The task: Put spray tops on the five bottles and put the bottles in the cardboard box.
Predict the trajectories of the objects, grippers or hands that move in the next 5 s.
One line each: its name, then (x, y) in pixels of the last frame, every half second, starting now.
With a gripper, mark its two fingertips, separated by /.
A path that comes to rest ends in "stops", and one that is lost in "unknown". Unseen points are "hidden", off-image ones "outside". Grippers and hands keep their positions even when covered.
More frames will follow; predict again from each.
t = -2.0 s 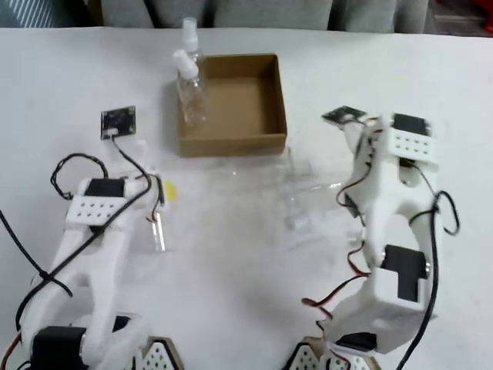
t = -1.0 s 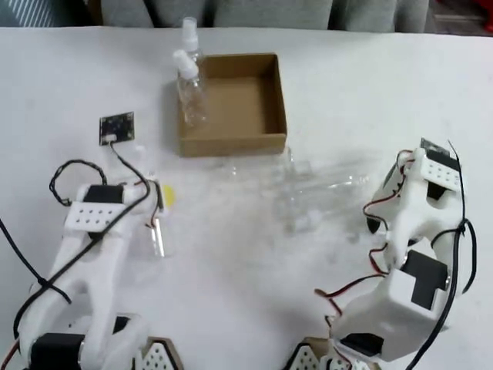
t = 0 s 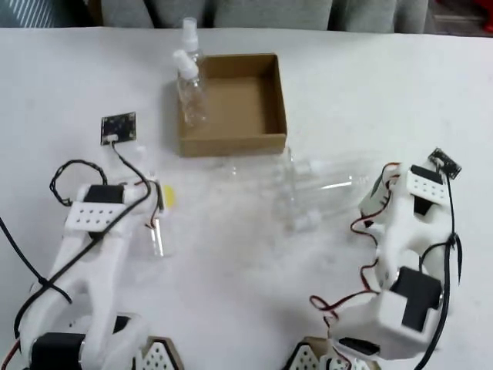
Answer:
clear plastic bottle: (152, 223) (151, 226) (151, 226) (151, 226) (151, 226) (151, 226) (171, 216) (196, 205) (220, 193) (218, 196) (218, 197)
white spray top: (374, 230) hidden hidden hidden hidden hidden hidden hidden (374, 148) (288, 83) (258, 96)
left gripper: (133, 200)/(171, 197) (133, 203)/(171, 201) (133, 203)/(171, 201) (133, 203)/(171, 201) (133, 203)/(171, 201) (133, 203)/(171, 201) (155, 194)/(194, 198) (183, 182)/(222, 193) (211, 170)/(250, 189) (212, 175)/(251, 192) (212, 177)/(250, 194)
right gripper: (367, 224)/(382, 242) (383, 230)/(398, 237) (398, 227)/(415, 229) (410, 229)/(428, 226) (410, 248)/(427, 247) (401, 251)/(418, 253) (387, 224)/(407, 224) (373, 189)/(395, 188) (359, 154)/(384, 153) (271, 85)/(302, 78) (234, 96)/(276, 86)

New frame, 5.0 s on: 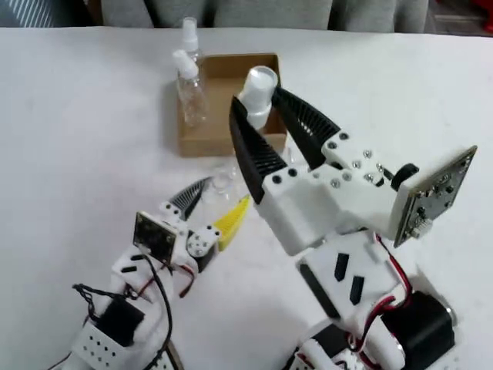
clear plastic bottle: (218, 197) (218, 198) (218, 198) (218, 199) (218, 199) (218, 199) (218, 199) (218, 199) (217, 199) (214, 196) (186, 173)
white spray top: (258, 96) (254, 103) (246, 126) (238, 148) (231, 164) (227, 171) (224, 174) (226, 174) (218, 172) (214, 166) (179, 147)
left gripper: (212, 177)/(250, 194) (213, 178)/(250, 196) (212, 178)/(250, 196) (212, 178)/(250, 196) (212, 178)/(251, 196) (212, 178)/(251, 195) (211, 178)/(251, 195) (212, 178)/(251, 195) (209, 178)/(249, 196) (203, 174)/(244, 191) (167, 154)/(218, 162)
right gripper: (234, 96)/(276, 86) (232, 106)/(270, 99) (226, 127)/(261, 118) (220, 148)/(252, 138) (226, 154)/(251, 144) (252, 135)/(263, 131) (228, 144)/(236, 142) (261, 139)/(268, 138) (240, 157)/(247, 155) (279, 174)/(286, 174) (301, 196)/(308, 196)

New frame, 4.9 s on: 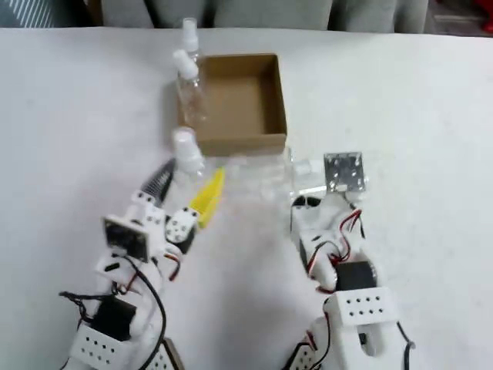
clear plastic bottle: (191, 178) (164, 153) (181, 109) (184, 101) (188, 99) (191, 101) (192, 103) (191, 107) (190, 111) stops
white spray top: (187, 149) (146, 140) (170, 72) (176, 69) (183, 68) (186, 71) (187, 72) (186, 77) (185, 81) (179, 82) (186, 79)
clear bottle with spray top: (191, 90) (191, 90) (191, 90) (191, 90) (193, 88) (197, 79) stops
left gripper: (176, 157)/(223, 167) (134, 141)/(194, 139) (162, 86)/(210, 91) (167, 80)/(209, 83) (175, 80)/(210, 83) (176, 85)/(213, 85) (177, 87)/(213, 88) (176, 92)/(213, 93) (175, 98)/(212, 98) (172, 101)/(211, 101) (171, 103)/(219, 110)

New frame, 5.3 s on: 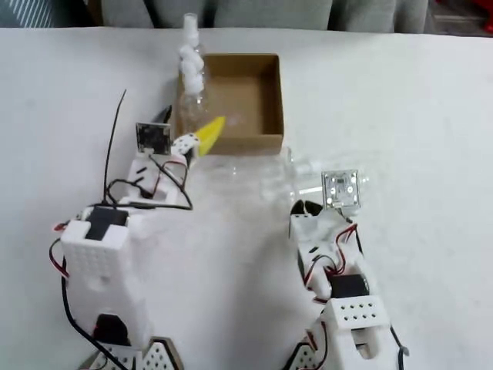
clear plastic bottle: (255, 170) (255, 170) (255, 170) (255, 170) (255, 170) (255, 170) (255, 170) (255, 170) (253, 174) (247, 183) (232, 196)
clear plastic bottle: (328, 190) (328, 190) (328, 190) (328, 190) (328, 190) (328, 190) (328, 190) (328, 190) (329, 196) (330, 200) hidden
white spray top: hidden hidden hidden (303, 222) (303, 222) (303, 222) (303, 222) (303, 222) (303, 226) (303, 236) (304, 247)
white spray top: (309, 167) (309, 167) (309, 167) (309, 167) (309, 167) hidden hidden (309, 167) (309, 180) (310, 189) hidden
left gripper: (171, 105)/(225, 116) (165, 113)/(219, 125) (159, 122)/(213, 133) (149, 143)/(176, 145) (127, 176)/(139, 178) (125, 199)/(135, 201) (129, 220)/(138, 221) (129, 224)/(139, 225) stops
right gripper: (300, 200)/(306, 200) (300, 200)/(306, 200) (300, 200)/(306, 200) (304, 198)/(310, 199) (318, 205)/(325, 206) (315, 194)/(322, 193) (307, 177)/(314, 175) (303, 161)/(311, 160) (301, 170)/(309, 169) (294, 189)/(303, 188) (270, 198)/(281, 196)

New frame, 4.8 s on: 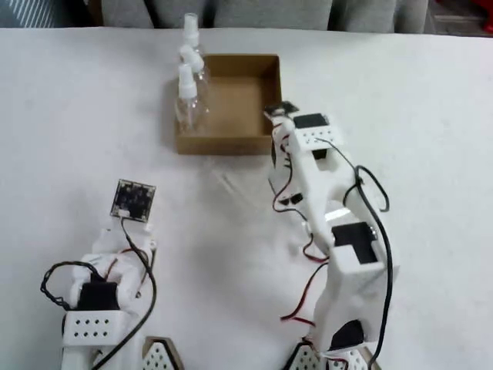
clear plastic bottle: (239, 191) (222, 203) (213, 212) (209, 216) (207, 216) (206, 217) (206, 217) (206, 217) (206, 217) (216, 217) (260, 195)
right gripper: (285, 203)/(294, 203) (246, 190)/(260, 185) (209, 201)/(228, 190) (188, 209)/(212, 194) (179, 215)/(205, 195) (174, 216)/(202, 195) (173, 216)/(200, 195) (174, 219)/(198, 198) (174, 220)/(199, 199) (188, 209)/(214, 192) (239, 176)/(270, 168)

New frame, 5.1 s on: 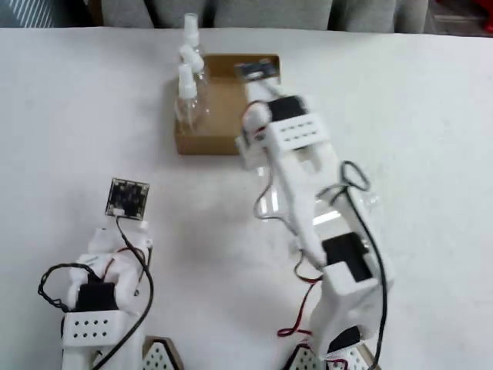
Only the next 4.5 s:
clear plastic bottle: (270, 190) (349, 211) hidden hidden hidden hidden hidden hidden hidden hidden
clear plastic bottle: (339, 214) (339, 214) (339, 214) (339, 214) (339, 214) (337, 210) (329, 191) stops
white spray top: hidden (320, 200) (320, 200) (320, 200) (320, 200) (319, 195) (309, 171) (306, 163) stops
left gripper: (125, 224)/(134, 225) (134, 224)/(143, 226) (173, 224)/(183, 229) (242, 225)/(252, 233) (341, 236)/(351, 245) (322, 234)/(350, 252) (278, 228)/(295, 242) (234, 220)/(245, 232) (224, 220)/(235, 228) (233, 218)/(246, 221)
right gripper: (251, 168)/(283, 162) (335, 191)/(368, 193) (408, 236)/(436, 249) (470, 267)/(490, 291) (477, 271)/(491, 301) (476, 271)/(491, 301) (476, 271)/(491, 301) (477, 272)/(491, 301) (475, 270)/(491, 300) (471, 267)/(490, 296)

